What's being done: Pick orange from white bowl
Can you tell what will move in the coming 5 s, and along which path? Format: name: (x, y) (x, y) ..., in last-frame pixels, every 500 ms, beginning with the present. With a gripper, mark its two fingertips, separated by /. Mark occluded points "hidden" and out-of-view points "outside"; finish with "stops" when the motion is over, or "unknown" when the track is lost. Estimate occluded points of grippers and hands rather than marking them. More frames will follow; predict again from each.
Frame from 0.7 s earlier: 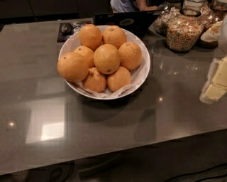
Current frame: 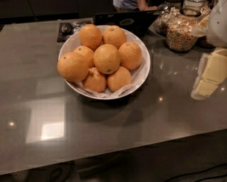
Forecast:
robot gripper: (197, 97)/(193, 33) (186, 91)/(178, 26) (175, 86)/(163, 19) (161, 79)/(146, 14) (141, 69)/(126, 16) (136, 67)/(122, 16) (127, 63)/(116, 23) (121, 61)/(113, 33) (120, 65)/(111, 36) (117, 69)/(109, 40) (112, 73)/(105, 45)

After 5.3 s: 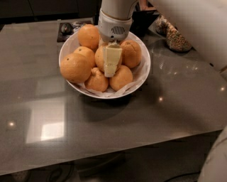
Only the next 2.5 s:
orange: (109, 58) (108, 58) (107, 57) (108, 45) (110, 38) (111, 35)
robot gripper: (109, 75)/(103, 47) (108, 74)/(103, 48) (107, 73)/(103, 47) (108, 62)/(102, 34) (109, 56)/(102, 26) (110, 54)/(102, 22)

